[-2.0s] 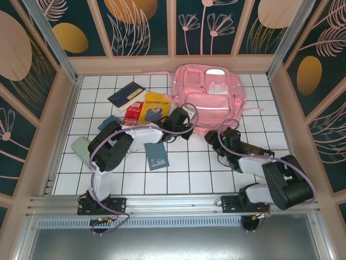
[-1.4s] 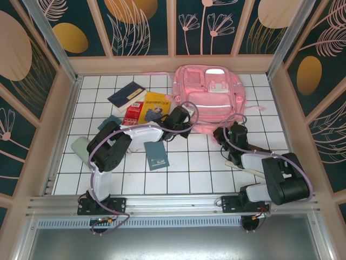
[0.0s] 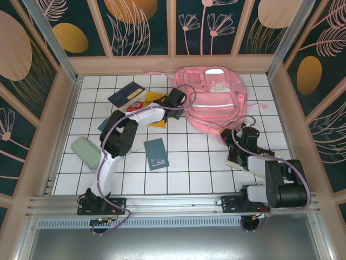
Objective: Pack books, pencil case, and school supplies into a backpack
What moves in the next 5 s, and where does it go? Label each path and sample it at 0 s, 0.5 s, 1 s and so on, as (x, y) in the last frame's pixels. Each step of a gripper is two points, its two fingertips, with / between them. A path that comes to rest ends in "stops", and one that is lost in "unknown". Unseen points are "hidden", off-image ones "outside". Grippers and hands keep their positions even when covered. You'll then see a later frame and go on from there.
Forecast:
navy blue book: (127, 97) (127, 97) (127, 97) (127, 97) (127, 97) (127, 97) (127, 97) (127, 97) (121, 96) stops
robot's left gripper: (174, 107)/(174, 107) (159, 101)/(168, 104) (160, 100)/(171, 103) (162, 110)/(177, 113) (139, 108)/(151, 106) (138, 111)/(146, 108) (141, 114)/(146, 112) (142, 115)/(146, 113) (138, 114)/(142, 112) stops
robot's right gripper: (223, 131)/(223, 132) (221, 133)/(221, 133) (204, 134)/(208, 136) (209, 130)/(217, 133) (183, 130)/(193, 131) (165, 123)/(174, 124) (162, 119)/(170, 121) (161, 116)/(169, 119) (159, 112)/(164, 116) stops

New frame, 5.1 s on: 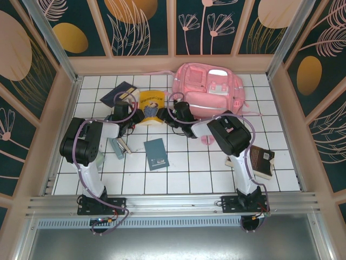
yellow book: (151, 107) (148, 107) (148, 108) (149, 110) (151, 112) (154, 114) stops
robot's left gripper: (139, 115)/(143, 113) (139, 115)/(146, 111) (135, 116)/(146, 112) (122, 113)/(137, 105) (125, 113)/(139, 107) (136, 119)/(146, 114) (142, 119)/(147, 117) (143, 117)/(144, 116) (141, 115)/(142, 114) (139, 114)/(140, 114) (143, 116)/(144, 116)
robot's right gripper: (157, 113)/(162, 116) (155, 114)/(160, 117) (154, 119)/(160, 121) (146, 113)/(150, 113) (149, 118)/(153, 118) (158, 119)/(163, 119) (166, 117)/(172, 118) (164, 118)/(170, 118) (162, 118)/(166, 119) (160, 117)/(165, 119) (154, 117)/(158, 120)

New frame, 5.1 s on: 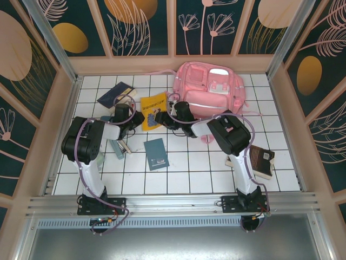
yellow book: (155, 112) (156, 113) (177, 106) (216, 110) (243, 118) (243, 123) (241, 124) (240, 123) (240, 123) (239, 124) (236, 126)
robot's left gripper: (143, 117)/(144, 116) (143, 119)/(152, 114) (146, 103)/(156, 99) (179, 103)/(188, 104) (199, 116)/(205, 120) (197, 115)/(206, 124) (202, 120)/(202, 120) (199, 109)/(199, 110) (199, 111)/(207, 118) (205, 105)/(210, 113) (203, 109)/(203, 109)
robot's right gripper: (154, 118)/(159, 120) (158, 122)/(160, 123) (175, 115)/(177, 115) (223, 121)/(225, 122) (238, 130)/(239, 132) (236, 135)/(237, 136) (235, 134)/(236, 135) (234, 133)/(235, 135) (234, 133)/(235, 135) (233, 135)/(234, 136) (232, 136)/(233, 138)

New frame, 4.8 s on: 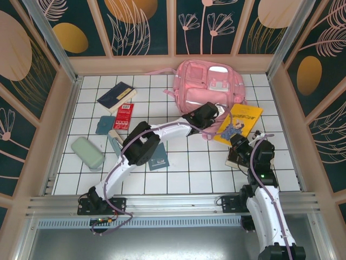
pink backpack: (209, 95) (206, 98) (202, 100) (199, 102) (198, 104) (197, 105) (197, 106) (196, 109) (191, 107) (189, 106) (188, 106)
yellow book: (238, 125) (233, 127) (228, 130) (223, 132) (211, 122) (201, 112) (200, 117) (194, 103) hidden hidden hidden
robot's left gripper: (207, 111)/(207, 111) (199, 102)/(199, 102) (198, 84)/(198, 84) (199, 83)/(199, 83) (199, 87)/(199, 87) (199, 85)/(200, 85) (200, 86)/(200, 86) (202, 86)/(202, 87) (199, 89)/(200, 89) (198, 88)/(198, 88) (195, 89)/(195, 90)
robot's right gripper: (233, 135)/(234, 136) (229, 136)/(230, 137) (224, 136)/(225, 137) (220, 142)/(220, 143) (209, 129)/(210, 130) (202, 117)/(202, 118) (201, 123)/(202, 124) (195, 110)/(196, 112) (191, 101)/(194, 106) (197, 105)/(203, 113) (212, 117)/(220, 123)

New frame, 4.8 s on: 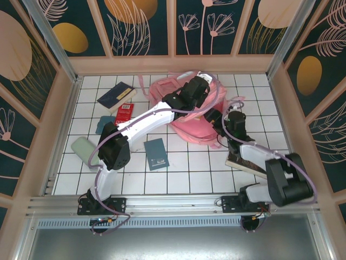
pink backpack: (189, 106) (187, 105) (187, 105) (187, 104) (188, 103) (189, 103) (189, 103) (188, 103) (186, 101) (182, 98) (180, 96)
thick dark brown book: (250, 159) (250, 159) (250, 159) (250, 159) (249, 158) (248, 157) (245, 154) (242, 152) (237, 149) (229, 144) (223, 140)
robot's left gripper: (196, 87)/(196, 87) (192, 98)/(197, 101) (191, 109)/(205, 113) (209, 131)/(220, 132) (217, 139)/(227, 139) (223, 148)/(233, 151) (222, 147)/(233, 149) (220, 144)/(231, 146) (216, 141)/(227, 143) (202, 136)/(211, 136) (200, 135)/(210, 135)
robot's right gripper: (206, 111)/(213, 118) (226, 120)/(236, 129) (249, 133)/(260, 148) (269, 147)/(277, 166) (268, 154)/(275, 173) (265, 151)/(272, 170) (259, 147)/(267, 165) (256, 146)/(265, 163) (250, 144)/(259, 159) (236, 141)/(243, 149) (234, 140)/(237, 143)

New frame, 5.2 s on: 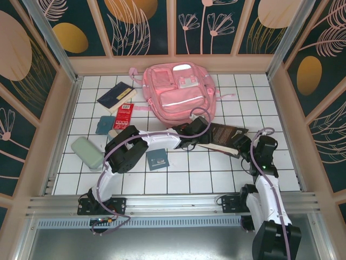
thick dark brown book: (223, 139) (223, 140) (222, 141) (220, 142) (220, 142) (220, 142) (218, 142) (213, 138) (210, 133) (207, 127) (205, 123)
robot's left gripper: (200, 135)/(211, 135) (198, 136)/(210, 136) (202, 150)/(213, 145) (210, 153)/(217, 147) (208, 154)/(217, 145) (211, 151)/(218, 143) (212, 145)/(214, 144) (213, 140)/(214, 139) (206, 136)/(208, 136) (207, 134)/(208, 135) (194, 125)/(195, 126)
robot's right gripper: (234, 136)/(239, 142) (236, 139)/(240, 143) (229, 141)/(233, 145) (225, 143)/(229, 147) (225, 142)/(229, 146) (224, 140)/(228, 144) (223, 142)/(228, 148) (229, 140)/(236, 147) (229, 137)/(237, 145) (225, 132)/(234, 139) (215, 127)/(221, 130)

